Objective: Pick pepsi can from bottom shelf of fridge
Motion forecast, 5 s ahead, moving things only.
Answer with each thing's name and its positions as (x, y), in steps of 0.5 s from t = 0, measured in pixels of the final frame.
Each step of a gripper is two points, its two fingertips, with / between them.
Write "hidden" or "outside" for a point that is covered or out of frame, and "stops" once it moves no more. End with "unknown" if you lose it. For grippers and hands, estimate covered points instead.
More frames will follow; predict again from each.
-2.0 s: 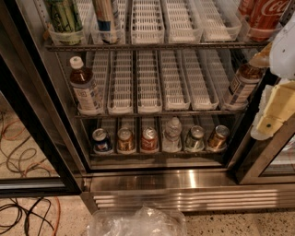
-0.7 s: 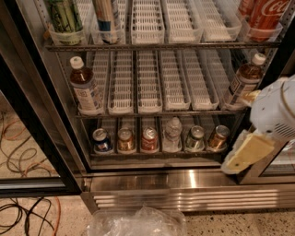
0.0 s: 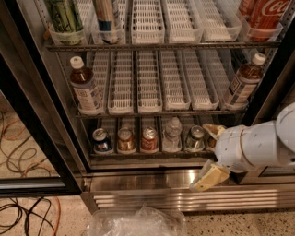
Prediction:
robot gripper: (191, 189)/(203, 126) (186, 177)/(202, 121) (177, 181)/(198, 130) (167, 194)/(193, 146) (157, 206)/(188, 162) (150, 202)/(183, 160) (144, 199)/(178, 158) (119, 190)/(157, 149) (87, 170)/(131, 130) (80, 174)/(126, 137) (79, 174)/(126, 140)

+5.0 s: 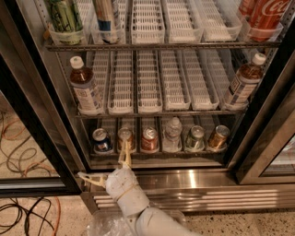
robot gripper: (79, 174)/(126, 140) (78, 185)/(127, 156) (75, 180)/(127, 157) (66, 181)/(120, 163) (66, 177)/(121, 168) (75, 172)/(124, 169) (83, 168)/(116, 165) (85, 168)/(114, 165) (85, 166)/(113, 163) (83, 162)/(112, 159) (81, 159)/(112, 155)

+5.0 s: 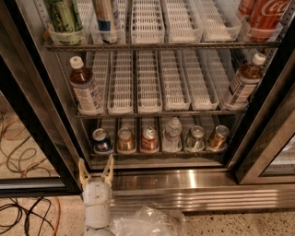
blue Pepsi can: (102, 141) (102, 141) (102, 141) (102, 141) (101, 141) (101, 138) (102, 136) stops
robot gripper: (81, 159)/(112, 155) (82, 154)/(111, 150) (82, 149)/(111, 145) (83, 143)/(111, 140) (83, 137)/(110, 135) (85, 133)/(111, 130) (89, 128)/(113, 127) (90, 128)/(113, 127) stops

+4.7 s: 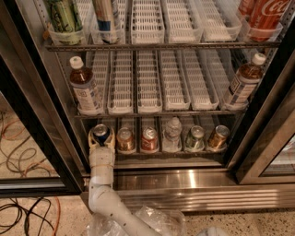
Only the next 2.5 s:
blue Pepsi can: (102, 136) (100, 134) (99, 131) (99, 133) (101, 147) (101, 160)
robot gripper: (91, 129)/(112, 128) (89, 127)/(111, 125) (87, 125)/(109, 122) (87, 127)/(109, 124) (88, 141)/(110, 138) (88, 154)/(110, 149)

